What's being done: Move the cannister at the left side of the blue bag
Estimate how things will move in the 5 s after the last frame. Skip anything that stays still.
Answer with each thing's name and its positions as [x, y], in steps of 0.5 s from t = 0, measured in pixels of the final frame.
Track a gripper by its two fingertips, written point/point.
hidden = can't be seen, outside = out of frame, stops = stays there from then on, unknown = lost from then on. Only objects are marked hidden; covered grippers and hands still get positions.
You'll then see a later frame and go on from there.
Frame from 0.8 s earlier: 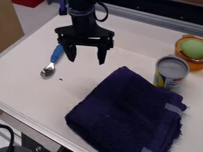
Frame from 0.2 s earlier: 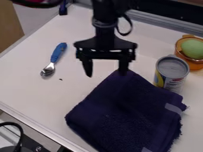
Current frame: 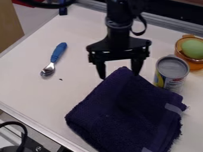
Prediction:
tin can with yellow and white label: [171, 75] [171, 75] [171, 75] [171, 75] [171, 75] [165, 72] [156, 68] [140, 62] [119, 54] [105, 51] [92, 50]
black robot gripper: [103, 79]/[136, 75] [146, 85]/[177, 77] [175, 92]/[202, 81] [180, 99]/[202, 85] [178, 98]/[200, 86] [169, 93]/[192, 81] [159, 85]/[181, 74] [142, 78]/[163, 67] [121, 67]/[140, 56] [108, 62]/[125, 51] [95, 61]/[112, 50]

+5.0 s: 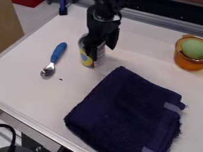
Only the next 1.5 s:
black robot gripper: [95, 61]/[112, 50] [98, 60]/[119, 49] [101, 60]/[126, 48] [105, 59]/[133, 47]

